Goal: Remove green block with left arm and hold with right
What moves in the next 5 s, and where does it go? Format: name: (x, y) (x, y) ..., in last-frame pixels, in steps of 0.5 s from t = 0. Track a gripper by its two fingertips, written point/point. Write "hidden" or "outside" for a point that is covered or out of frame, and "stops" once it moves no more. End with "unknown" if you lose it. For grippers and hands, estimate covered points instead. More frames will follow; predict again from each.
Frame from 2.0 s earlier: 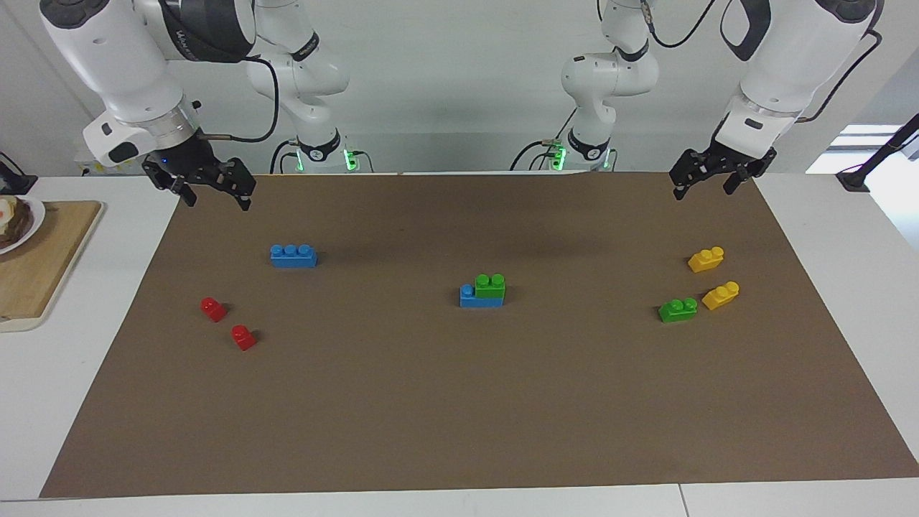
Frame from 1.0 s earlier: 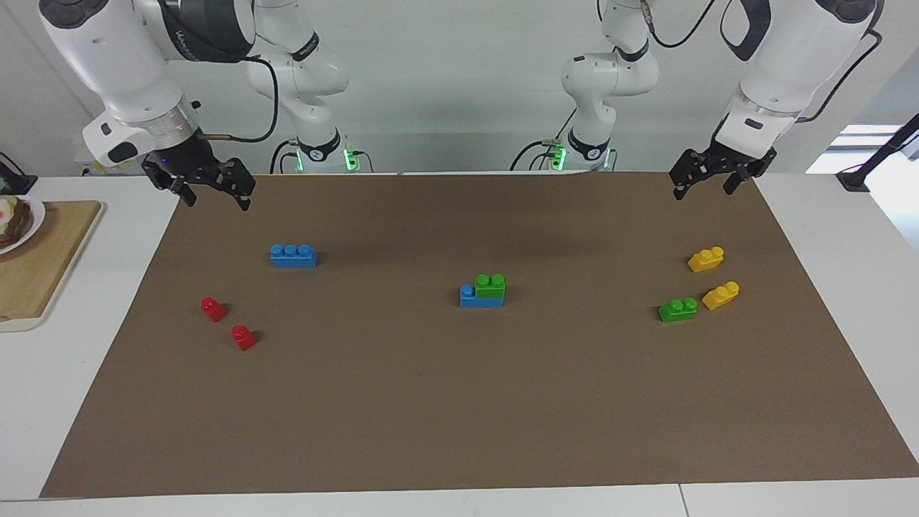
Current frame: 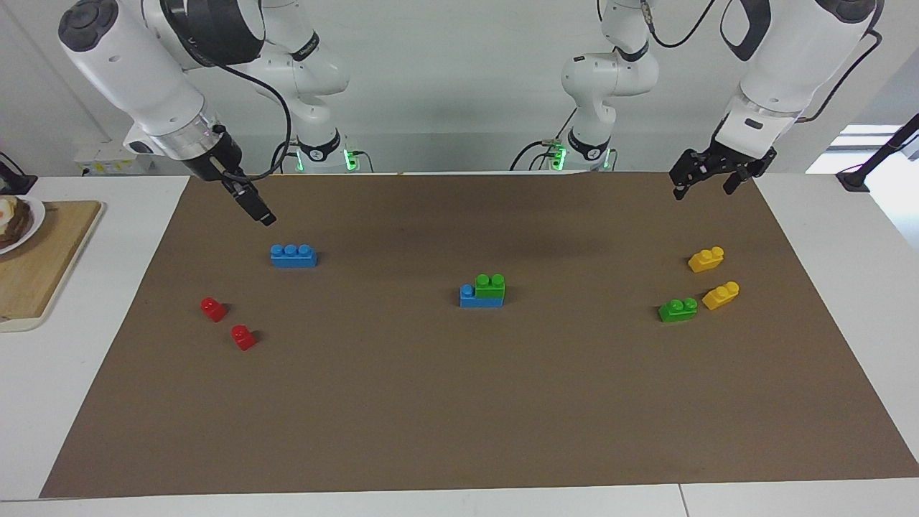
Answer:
robot's left gripper: (682, 195)/(728, 189) (682, 195)/(728, 189) (682, 195)/(728, 189) (682, 195)/(728, 189) (677, 193)/(723, 188) (647, 197)/(681, 182) (606, 204)/(618, 173) (575, 208)/(574, 173) (552, 259)/(545, 222) (529, 287)/(518, 251) (523, 299)/(510, 263)
robot's right gripper: (267, 195)/(281, 224) (312, 202)/(317, 236) (342, 223)/(341, 259) (370, 236)/(371, 272) (393, 253)/(394, 288) (417, 260)/(418, 293) (434, 266)/(436, 298) (448, 272)/(451, 303) (458, 277)/(460, 307) (461, 280)/(463, 312) (464, 283)/(466, 312)

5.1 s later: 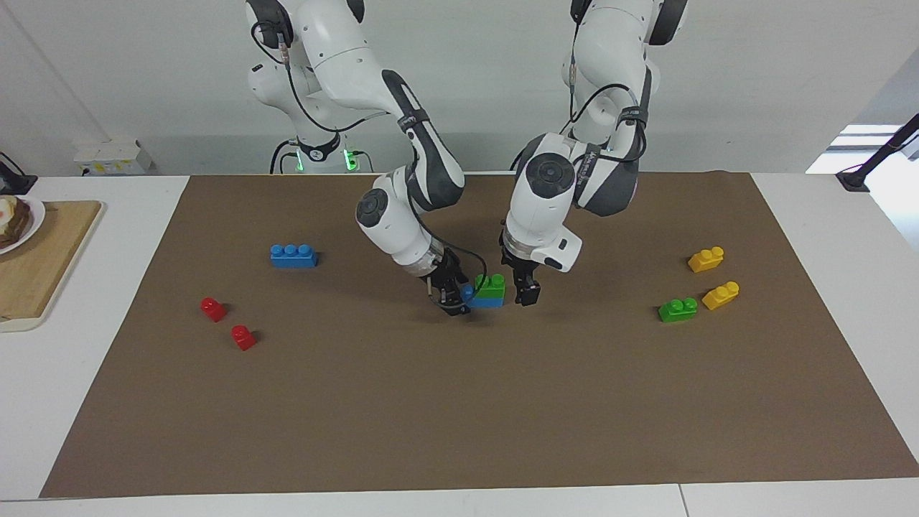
green block: (490, 286) (490, 286) (490, 286) (490, 286) (490, 285) (494, 280) (525, 261) (561, 244) (608, 236) (658, 238) (664, 253)
long blue block: (482, 296) (482, 296) (482, 296) (482, 296) (482, 296) (482, 296) (482, 296) (480, 297) (425, 297) (332, 295) (302, 294)
robot's left gripper: (522, 300)/(508, 265) (506, 297)/(494, 263) (502, 298)/(490, 264) (495, 296)/(484, 263) (494, 296)/(484, 267) (494, 291)/(489, 278) (536, 265)/(532, 252) (574, 249)/(574, 236) (632, 241)/(641, 231) (662, 240)/(674, 237) (652, 253)/(664, 251)
robot's right gripper: (464, 283)/(466, 312) (468, 287)/(469, 310) (473, 292)/(474, 304) (473, 292)/(474, 304) (473, 292)/(474, 304) (473, 293)/(474, 304) (473, 293)/(474, 305) (471, 296)/(471, 308) (393, 295)/(394, 308) (310, 292)/(309, 306) (294, 289)/(292, 302)

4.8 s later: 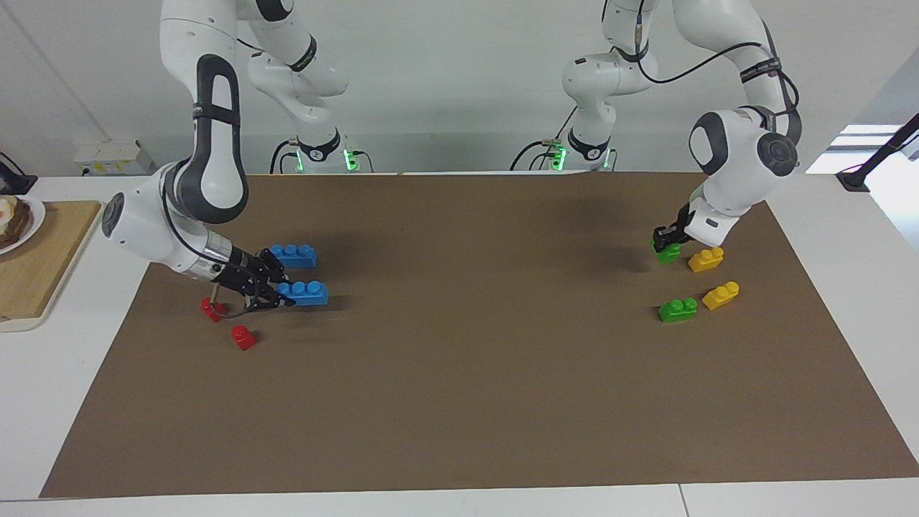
green block: (668, 248) (660, 258) (654, 261) stops
robot's left gripper: (659, 249)/(671, 246) (650, 257)/(662, 255) (640, 263)/(661, 259) (656, 242)/(691, 236) (674, 220)/(711, 213) (688, 208)/(727, 202) (700, 217)/(740, 210) (694, 213)/(734, 207) (687, 204)/(728, 199) stops
robot's right gripper: (296, 290)/(294, 304) (293, 289)/(291, 302) (294, 289)/(292, 302) (294, 290)/(293, 303) (294, 291)/(292, 304) (295, 285)/(294, 310) (290, 279)/(288, 308) (270, 269)/(269, 301) (244, 248)/(262, 273) (212, 220)/(255, 226) (192, 211)/(242, 213)

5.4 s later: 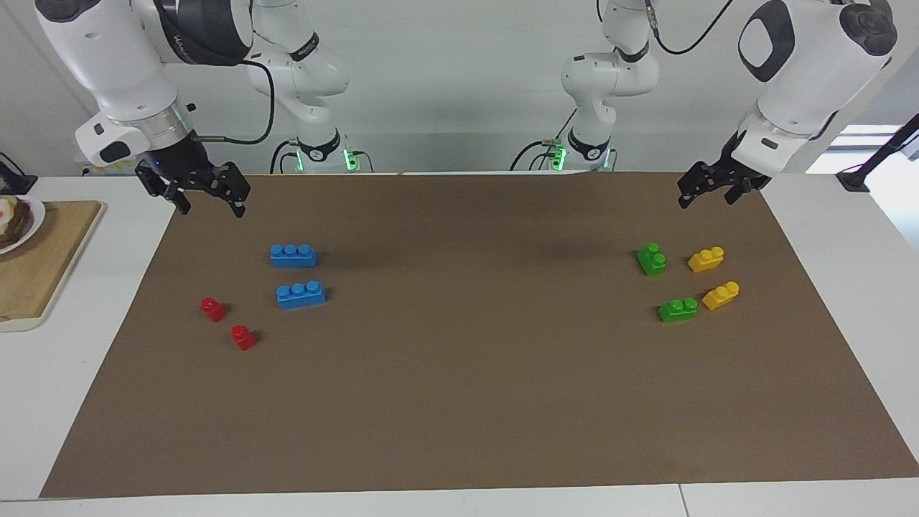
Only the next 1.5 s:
robot's left gripper: (687, 204)/(729, 200) (661, 199)/(708, 198) stops

